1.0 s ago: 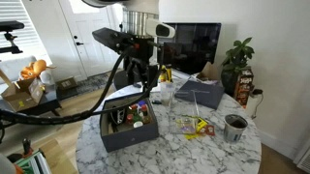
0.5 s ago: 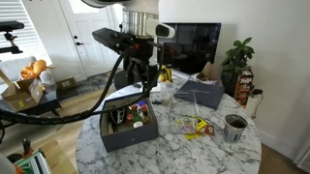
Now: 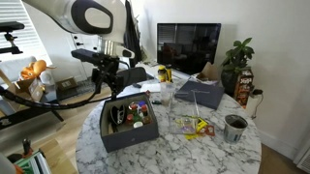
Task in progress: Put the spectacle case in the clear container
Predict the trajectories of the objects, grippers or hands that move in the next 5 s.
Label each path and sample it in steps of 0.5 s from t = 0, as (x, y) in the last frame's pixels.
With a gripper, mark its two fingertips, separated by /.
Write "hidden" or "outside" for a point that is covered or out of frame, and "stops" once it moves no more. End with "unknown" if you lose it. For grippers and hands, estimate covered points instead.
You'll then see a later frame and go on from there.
black spectacle case: (118, 115) (118, 115) (118, 115) (118, 115) (118, 115) (118, 115) (118, 115) (118, 115) (118, 112) (120, 103) (129, 89)
gripper: (114, 101)/(99, 94) (107, 99)/(90, 94) (102, 93)/(86, 92) (117, 105)/(102, 106) (122, 105)/(107, 106) (127, 106)/(115, 107) (125, 112)/(121, 112) (129, 113)/(122, 113) (126, 113)/(123, 113) (126, 105)/(125, 105) (132, 87)/(131, 87)

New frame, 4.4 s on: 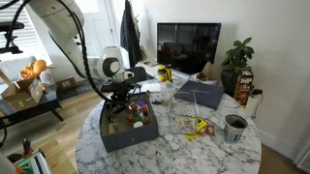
black spectacle case: (118, 106) (127, 92) (136, 78) (149, 67) (171, 72) (177, 83) (181, 91) (180, 90) (180, 88) (185, 90) (185, 90)
gripper: (125, 108)/(124, 108) (131, 90)/(130, 90) (135, 85)/(134, 85) (171, 69)/(170, 69) (184, 69)/(183, 69) (199, 80)/(198, 80) (187, 97)/(186, 97) (185, 98)/(184, 98) (187, 89)/(186, 89) (192, 91)/(191, 91) (189, 94)/(188, 94)

